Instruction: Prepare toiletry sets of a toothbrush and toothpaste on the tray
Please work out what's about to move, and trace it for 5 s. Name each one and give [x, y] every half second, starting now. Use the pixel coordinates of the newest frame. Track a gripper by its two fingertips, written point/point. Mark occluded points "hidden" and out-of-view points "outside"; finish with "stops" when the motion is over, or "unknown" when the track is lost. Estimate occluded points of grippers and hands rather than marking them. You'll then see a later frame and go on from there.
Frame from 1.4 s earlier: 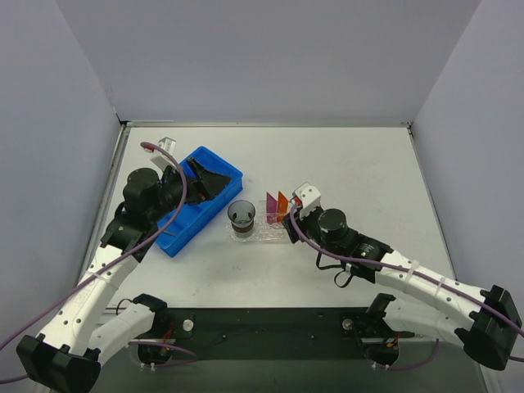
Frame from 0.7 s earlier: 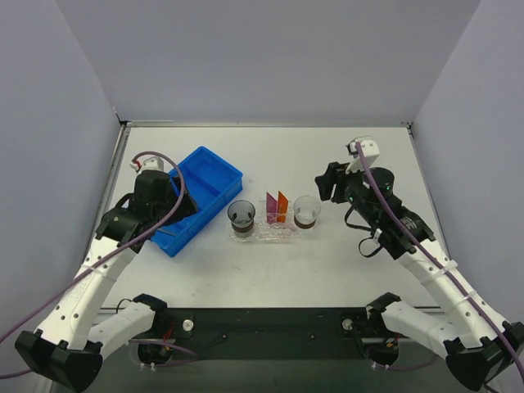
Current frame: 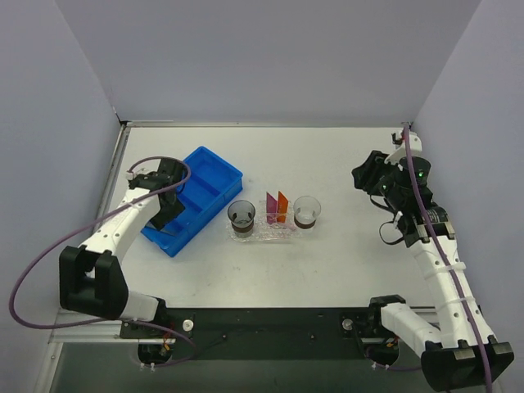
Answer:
grey toothbrush: [161, 230] [161, 230] [160, 230] hidden hidden hidden [165, 221] [161, 217] [157, 201] [179, 179] [218, 181]
robot's left gripper: [161, 226]/[173, 217] [160, 217]/[166, 210] [151, 234]/[157, 227] [154, 229]/[160, 222] [157, 240]/[163, 231] [164, 232]/[168, 227] [161, 223]/[161, 223] [154, 214]/[154, 214] [145, 197]/[145, 197] [177, 177]/[177, 177] [222, 184]/[222, 184]
robot's right gripper: [354, 170]/[368, 172] [366, 168]/[378, 171] [367, 168]/[379, 172] [369, 167]/[381, 171] [370, 167]/[382, 171] [370, 168]/[382, 172] [370, 168]/[382, 172] [370, 169]/[381, 173] [369, 168]/[380, 172] [322, 157]/[337, 157] [262, 190]/[273, 185]

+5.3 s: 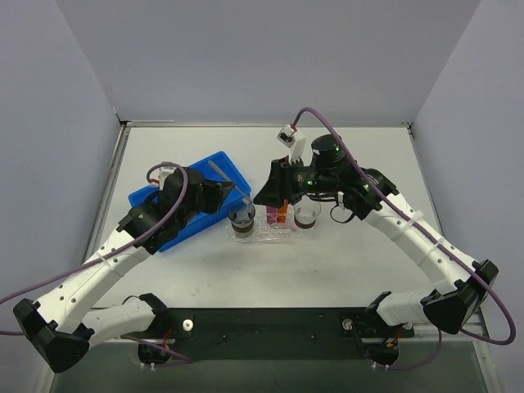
grey toothbrush: [229, 182] [247, 190] [265, 198] [277, 203] [281, 200] [285, 198] [289, 197] [292, 196] hidden hidden hidden
robot's left gripper: [232, 185]/[232, 185] [257, 202]/[257, 202] [270, 201]/[270, 201] [277, 200]/[277, 200] [276, 202]/[280, 197] [269, 204]/[281, 206] [265, 217]/[281, 223] [276, 216]/[292, 224] [278, 217]/[290, 223] [280, 221]/[286, 225] [282, 225]/[283, 225]
robot's right gripper: [254, 200]/[263, 195] [267, 178]/[277, 177] [266, 173]/[276, 175] [266, 174]/[269, 176] [269, 171]/[271, 173] [283, 166]/[285, 168] [289, 171]/[291, 174] [292, 171]/[295, 173] [293, 173]/[296, 176] [293, 174]/[296, 176] [295, 172]/[303, 178]

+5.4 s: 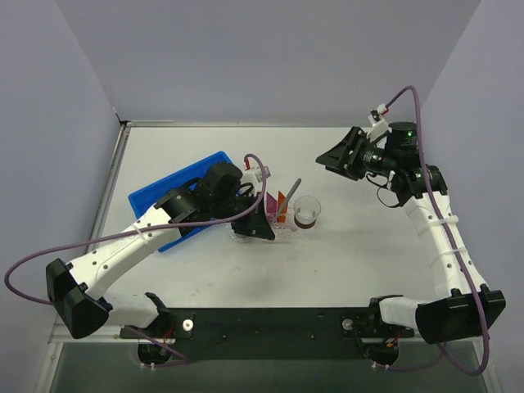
grey toothbrush: [285, 202] [260, 220] [252, 234] [254, 232] [254, 230] [255, 229] [255, 228] [256, 228] stops
robot's left gripper: [273, 236]/[273, 236] [253, 251]/[253, 250] [248, 258]/[248, 258] [249, 252]/[249, 252] [251, 249]/[251, 249] [252, 246]/[252, 245] [251, 246]/[251, 246] [252, 245]/[252, 245] [253, 244]/[253, 244] [255, 242]/[255, 242] [257, 240]/[257, 240]
robot's right gripper: [317, 160]/[325, 166] [319, 162]/[327, 167] [325, 161]/[333, 165] [331, 158]/[339, 163] [332, 160]/[340, 165] stops

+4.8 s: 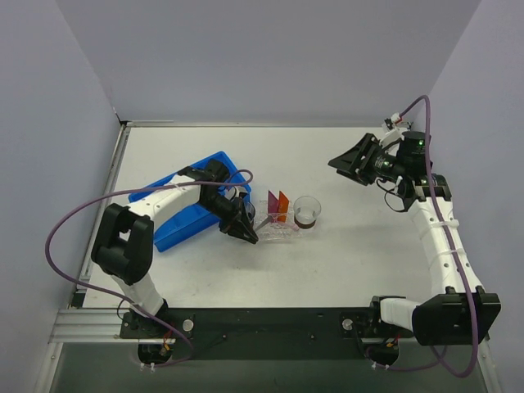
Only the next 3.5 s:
robot's left gripper: [256, 241]/[256, 240] [256, 239]/[257, 239] [258, 236]/[259, 236] [255, 237]/[263, 230] [253, 235]/[263, 227] [239, 229]/[251, 222] [213, 200]/[226, 196] [170, 178]/[195, 171]
robot's right gripper: [330, 163]/[338, 169] [333, 161]/[340, 168] [334, 161]/[341, 168] [334, 161]/[341, 168] [335, 160]/[342, 167] [338, 160]/[345, 167] [351, 166]/[360, 172] [359, 178]/[370, 183]

